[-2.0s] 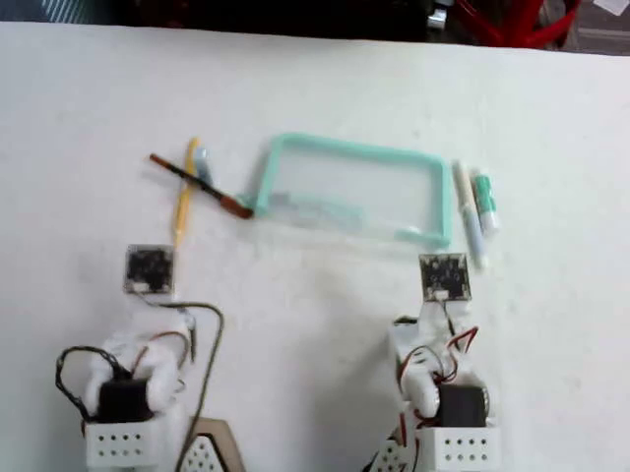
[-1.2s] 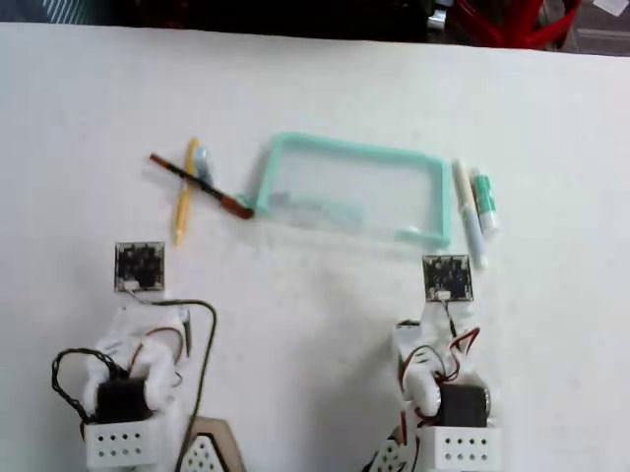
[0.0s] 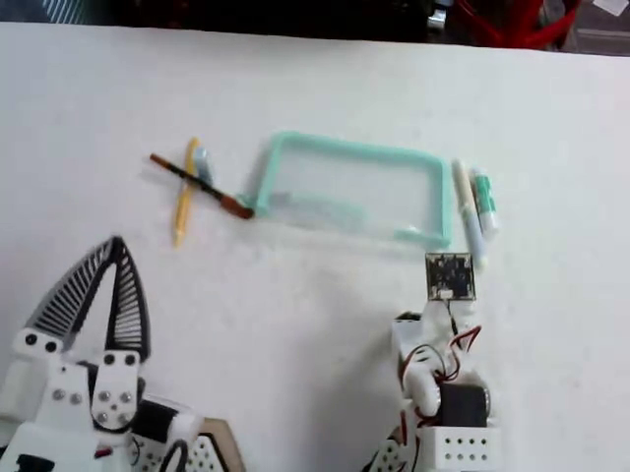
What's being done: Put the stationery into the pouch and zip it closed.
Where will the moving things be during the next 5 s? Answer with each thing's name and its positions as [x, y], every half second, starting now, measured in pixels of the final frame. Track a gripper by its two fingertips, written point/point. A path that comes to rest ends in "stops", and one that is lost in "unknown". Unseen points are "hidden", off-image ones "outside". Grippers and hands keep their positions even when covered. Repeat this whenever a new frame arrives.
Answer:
left gripper: [114, 237]/[120, 237] [156, 183]/[163, 184] [228, 167]/[235, 171] [246, 168]/[257, 174] [241, 171]/[276, 179] [233, 180]/[270, 182] [237, 186]/[273, 189] [251, 196]/[274, 211] [265, 206]/[274, 233] [263, 210]/[281, 218] [259, 209]/[286, 198]
right gripper: [433, 327]/[440, 327] [406, 305]/[412, 304] [426, 335]/[433, 330] stops

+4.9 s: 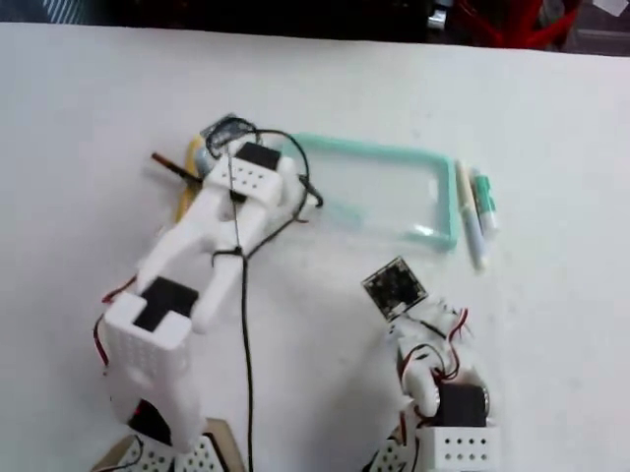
clear pouch with mint green zipper: [360, 193] [359, 194] [358, 195] [362, 201] [362, 202] [362, 202] [362, 202] [361, 204] [355, 204] [338, 196] [313, 182]
left gripper: [258, 211]/[286, 200] [261, 200]/[284, 190] [264, 189]/[282, 181] [269, 180]/[281, 175] [276, 174]/[292, 168] [275, 179]/[299, 167] [275, 183]/[306, 165] [278, 184]/[307, 164] [277, 169]/[292, 159] [276, 148]/[287, 144] [276, 122]/[288, 123]

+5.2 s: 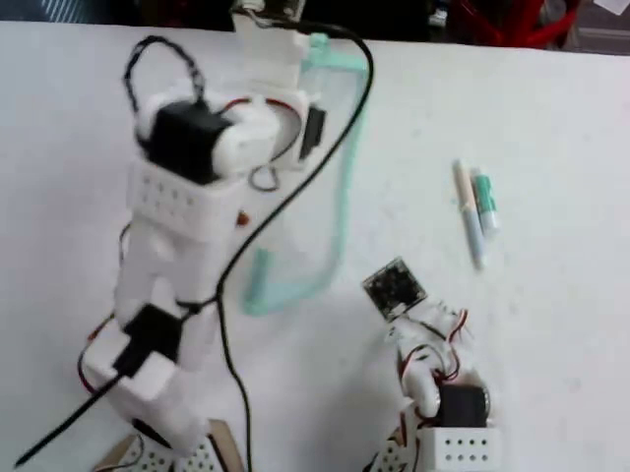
clear pouch with mint green zipper: [303, 177] [283, 133] [251, 162] [243, 212] [274, 174] [282, 183] [285, 196] [288, 198] [293, 205] stops
left gripper: [276, 111]/[288, 114] [277, 79]/[300, 86] [157, 146]/[213, 157] [165, 206]/[212, 219] [227, 170]/[257, 174] [237, 182]/[266, 180] [242, 199]/[269, 197] [246, 201]/[276, 203] [253, 212]/[292, 219] stops
right gripper: [426, 335]/[433, 330] [426, 335]/[433, 330] [426, 335]/[433, 330] [426, 335]/[433, 330] [426, 335]/[433, 330] [426, 335]/[433, 330] [426, 335]/[433, 330] [419, 258]/[439, 248] [435, 191]/[483, 172] [302, 150]/[351, 126] [278, 167]/[319, 147]

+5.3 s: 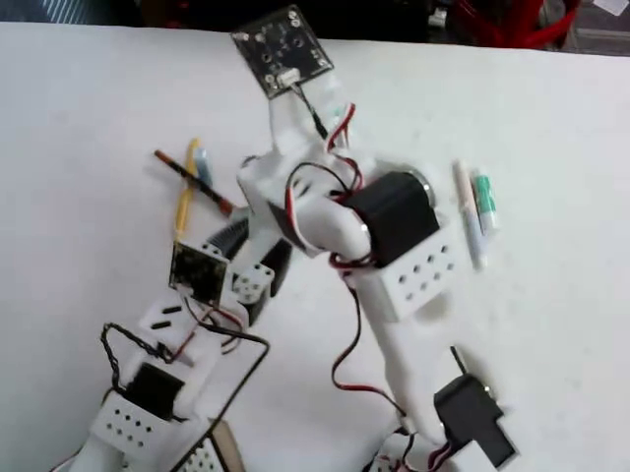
left gripper: [256, 215]/[294, 224] [256, 215]/[294, 224] [256, 216]/[294, 224] [255, 216]/[292, 224] [254, 216]/[290, 223] [253, 216]/[285, 221] [251, 218]/[279, 220] [253, 219]/[280, 222] [254, 219]/[282, 224] [255, 219]/[282, 223] [257, 215]/[294, 223]
right gripper: [263, 177]/[300, 159] [266, 187]/[297, 170] [259, 190]/[283, 177] [261, 189]/[273, 182] [267, 184]/[274, 179] [282, 161]/[290, 156] [302, 128]/[311, 124] [285, 149]/[301, 140] [274, 163]/[293, 153] [285, 154]/[294, 149] [285, 152]/[292, 148]

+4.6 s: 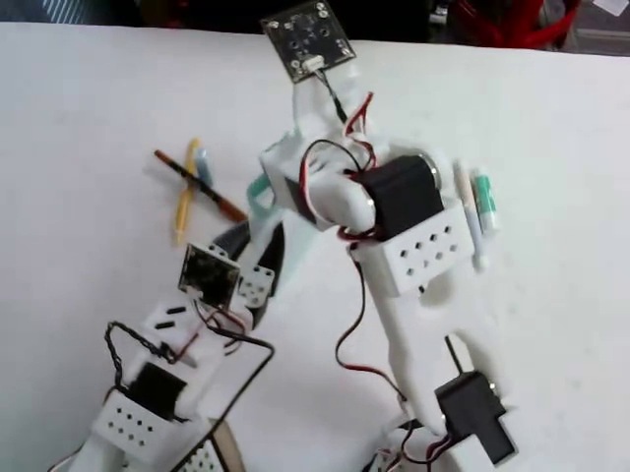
green and white glue stick: [485, 203] [485, 203] [485, 203] [485, 203] [485, 203] [485, 203] hidden [485, 203] [485, 203] [485, 203] [488, 189]
left gripper: [255, 219]/[282, 222] [257, 214]/[296, 223] [251, 225]/[282, 226] [249, 227]/[279, 228] [249, 228]/[279, 229] [250, 229]/[280, 230] stops
right gripper: [287, 152]/[294, 148] [285, 151]/[291, 147] [278, 154]/[285, 149] [290, 127]/[297, 122] [310, 104]/[317, 101] [323, 101]/[340, 93] [378, 106]/[420, 91] [494, 130]/[536, 127] [480, 167]/[517, 163] [471, 195]/[500, 188] [478, 187]/[496, 182]

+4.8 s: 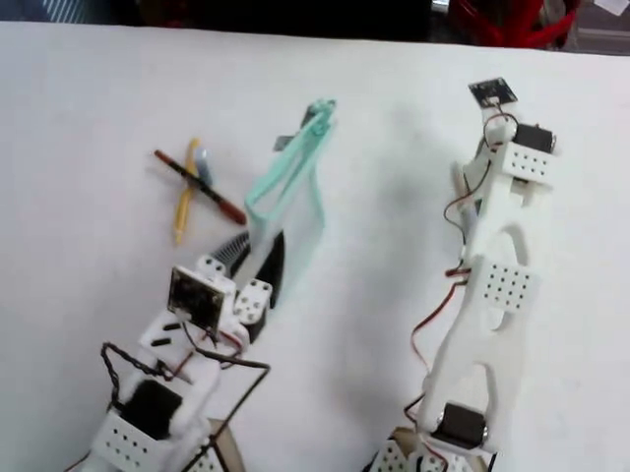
clear pouch with mint green zipper: [287, 202] [287, 202] [287, 202] [289, 203] [294, 207] [302, 215] [318, 226] [304, 217] [307, 218] [315, 223] [311, 218]
green and white glue stick: [482, 203] [495, 170] [478, 145] [346, 145] [266, 130] [271, 139] [294, 169] [283, 161] [285, 164] [292, 172] [301, 182]
left gripper: [253, 230]/[283, 230] [253, 230]/[283, 230] [253, 230]/[283, 230] [254, 230]/[285, 231] [257, 229]/[291, 236] [259, 234]/[297, 247] [266, 237]/[301, 258] [258, 236]/[289, 250] [259, 233]/[292, 251] [264, 230]/[299, 255] [256, 227]/[295, 247]
right gripper: [472, 202]/[490, 196] [486, 166]/[506, 161] [464, 136]/[490, 129] [319, 133]/[358, 107] [243, 121]/[276, 100] [249, 128]/[279, 108] [272, 160]/[301, 141] [259, 149]/[288, 130] [261, 151]/[290, 132] [269, 159]/[299, 141] [277, 174]/[305, 155]

